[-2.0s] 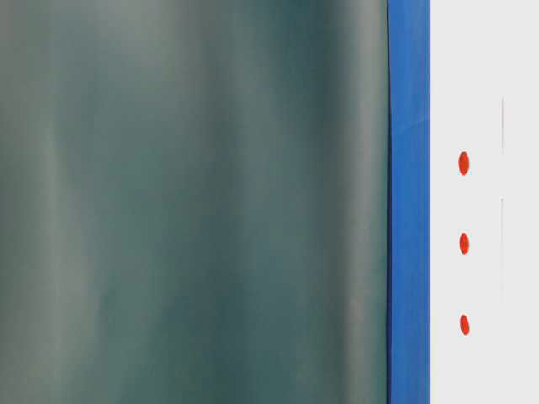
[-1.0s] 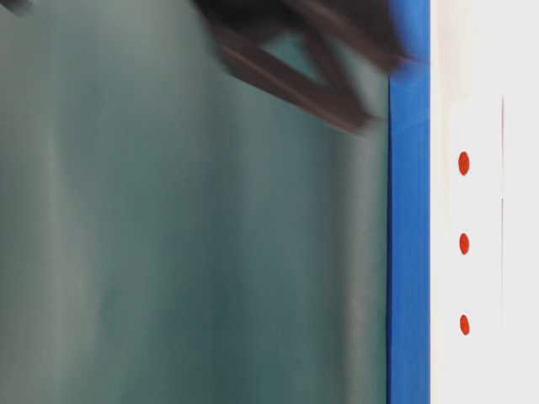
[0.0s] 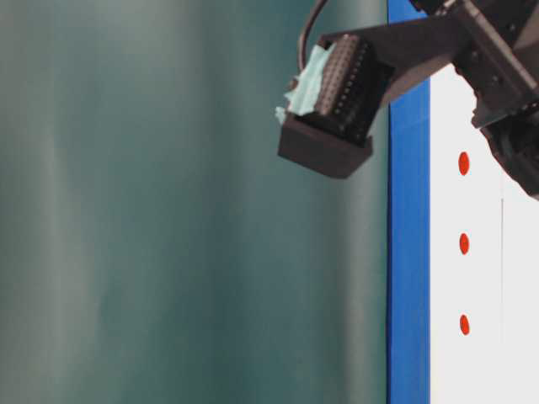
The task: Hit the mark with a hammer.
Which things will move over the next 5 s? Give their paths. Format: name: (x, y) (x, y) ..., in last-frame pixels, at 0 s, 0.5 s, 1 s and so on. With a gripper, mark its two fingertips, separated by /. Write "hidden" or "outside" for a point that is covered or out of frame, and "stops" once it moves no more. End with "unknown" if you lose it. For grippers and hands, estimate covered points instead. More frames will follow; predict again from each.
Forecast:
wooden mallet: hidden hidden (450, 295) (326, 288) (268, 272) (214, 265) (191, 265) (190, 265) (191, 266) (199, 265) (207, 265)
right gripper: (537, 252)/(537, 240) (537, 261)/(537, 261) (462, 277)/(477, 274) (343, 268)/(362, 262) (277, 262)/(297, 262) (205, 259)/(238, 262) (173, 259)/(214, 262) (171, 261)/(213, 263) (173, 262)/(215, 264) (180, 261)/(223, 263) (188, 260)/(231, 262)

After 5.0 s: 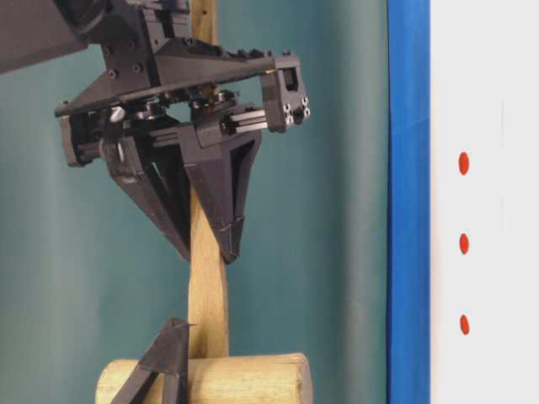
wooden mallet: (207, 265) (217, 265) (236, 265) (241, 265) (246, 265) (252, 265) (258, 265) (273, 259) (276, 251) (272, 242) (333, 241)
right gripper: (188, 260)/(231, 262) (183, 255)/(252, 249) (191, 215)/(240, 209) (221, 198)/(260, 196) (244, 195)/(275, 192) (265, 194)/(287, 189) (285, 192)/(300, 186) (301, 179)/(315, 172) (304, 171)/(317, 165) (299, 169)/(310, 164) (365, 161)/(377, 157)
left gripper: (179, 321)/(192, 331) (184, 322)/(195, 321) (214, 330)/(208, 318) (221, 333)/(210, 319) (217, 337)/(207, 320) (211, 341)/(203, 321) (206, 346)/(199, 322) outside outside outside outside

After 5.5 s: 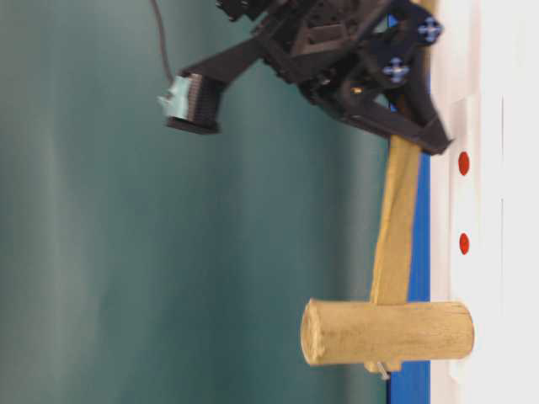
wooden mallet: (394, 240) (288, 194) (382, 173) (384, 150) (385, 128) (386, 106) (296, 116) (245, 130) (263, 193) (277, 256) (275, 264)
right gripper: (431, 153)/(443, 150) (316, 106)/(328, 101) (405, 77)/(416, 72) outside outside outside outside (283, 8)/(294, 5) (302, 81)/(314, 72) (312, 163)/(324, 155) (310, 177)/(323, 169)

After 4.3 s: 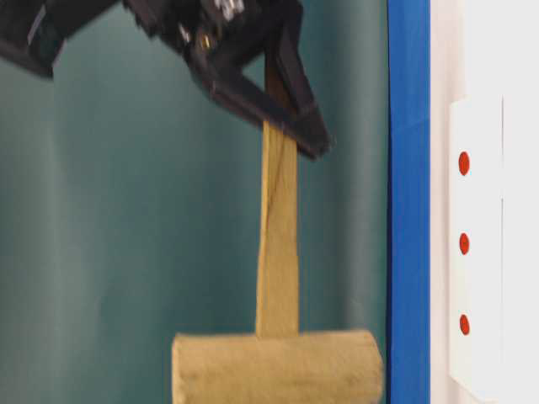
wooden mallet: (278, 252) (276, 261) (275, 265) (275, 265) (275, 265) (284, 265) (290, 265) (298, 265) (292, 267) (250, 274) (260, 278)
right gripper: (313, 157)/(325, 150) (311, 172)/(323, 164) (309, 179)/(323, 172) (309, 179)/(323, 172) (309, 180)/(323, 172) (295, 179)/(317, 173) (283, 178)/(313, 174) (275, 181)/(309, 175) (281, 185)/(319, 178) (309, 189)/(353, 182) (325, 192)/(344, 184)
left gripper: outside outside outside (284, 340)/(256, 332) (283, 335)/(260, 336) (286, 336)/(264, 336) (279, 333)/(281, 338) (264, 327)/(307, 342) (244, 327)/(302, 345) (204, 332)/(268, 345) (211, 335)/(273, 348)

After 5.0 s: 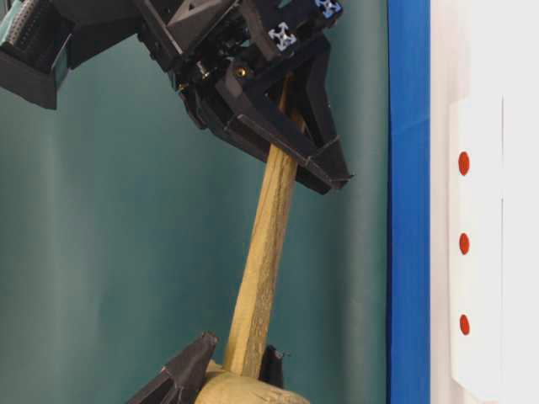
wooden mallet: (260, 278) (267, 282) (294, 278) (294, 250) (291, 245) (313, 249) (404, 263) hidden hidden hidden hidden
right gripper: (325, 192)/(344, 184) (328, 191)/(345, 183) (338, 179)/(357, 171) (340, 137)/(357, 127) (337, 135)/(353, 126) (363, 128)/(378, 119) (455, 113)/(478, 100) (519, 120)/(535, 106) (537, 139)/(537, 126) (537, 139)/(537, 125) (537, 142)/(537, 118)
left gripper: (211, 335)/(273, 348) (220, 335)/(291, 353) (250, 358)/(307, 374) outside outside outside outside outside outside outside outside

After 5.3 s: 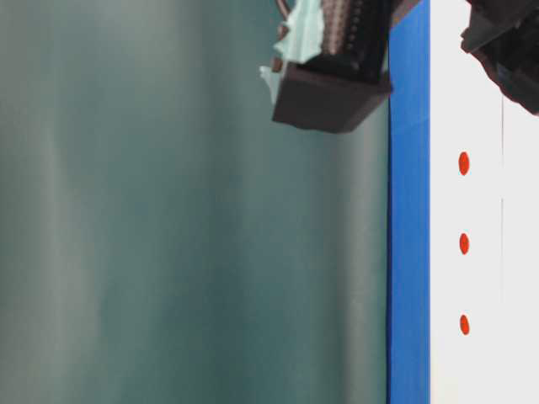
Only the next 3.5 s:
right gripper: (537, 143)/(537, 114) (462, 138)/(537, 101) (300, 141)/(338, 125) (253, 113)/(277, 100) (197, 42)/(211, 16) outside outside outside

